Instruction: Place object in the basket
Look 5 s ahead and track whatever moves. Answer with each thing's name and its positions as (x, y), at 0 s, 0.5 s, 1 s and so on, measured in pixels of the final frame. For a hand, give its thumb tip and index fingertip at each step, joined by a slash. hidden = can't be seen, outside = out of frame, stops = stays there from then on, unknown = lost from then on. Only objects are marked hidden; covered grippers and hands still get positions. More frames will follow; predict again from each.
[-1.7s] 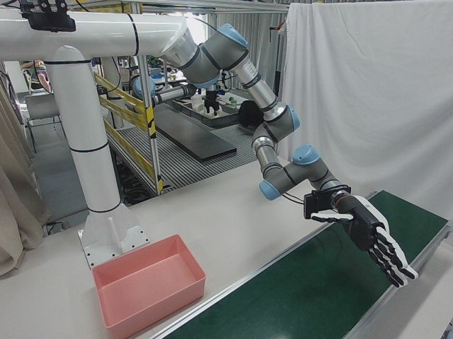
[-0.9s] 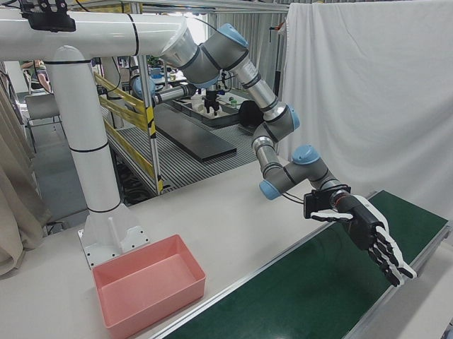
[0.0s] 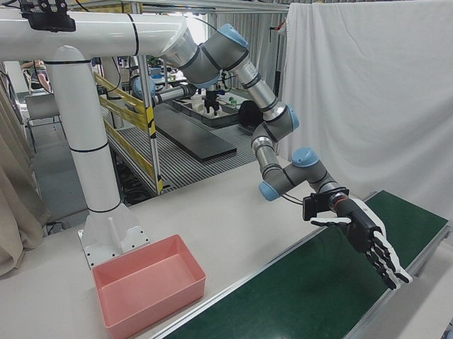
clear water bottle with red cap: hidden hidden hidden hidden hidden hidden (181, 336) (200, 334) (219, 331) (233, 327) (246, 322)
five-fingered robot hand: (311, 222)/(411, 281) (312, 220)/(413, 278) (314, 218)/(415, 276) (316, 216)/(417, 274) (317, 216)/(417, 273) (317, 216)/(416, 273) (309, 223)/(404, 282) (285, 231)/(374, 297) (252, 231)/(343, 302) (254, 239)/(348, 309) (251, 249)/(343, 319)

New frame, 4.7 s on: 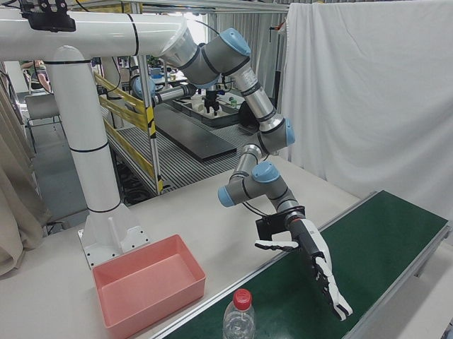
clear water bottle with red cap: (239, 325) (252, 319) (264, 314) (260, 297) (252, 278) (244, 258) (213, 247) (179, 235) (161, 230) hidden hidden
five-fingered robot hand: (256, 244)/(350, 313) (246, 254)/(336, 325) (237, 264)/(321, 337) (231, 263)/(295, 318) (225, 260)/(265, 293) (220, 257)/(236, 267) (189, 235)/(203, 257) (155, 211)/(169, 249) (138, 196)/(150, 246) (140, 191)/(149, 251) (142, 187)/(148, 256)

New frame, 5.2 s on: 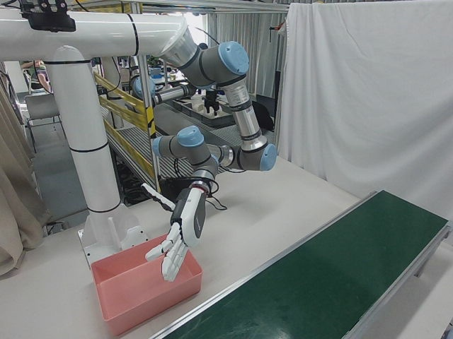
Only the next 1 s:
five-fingered robot hand: (143, 185)/(147, 258) (145, 184)/(152, 260) (146, 183)/(157, 262)

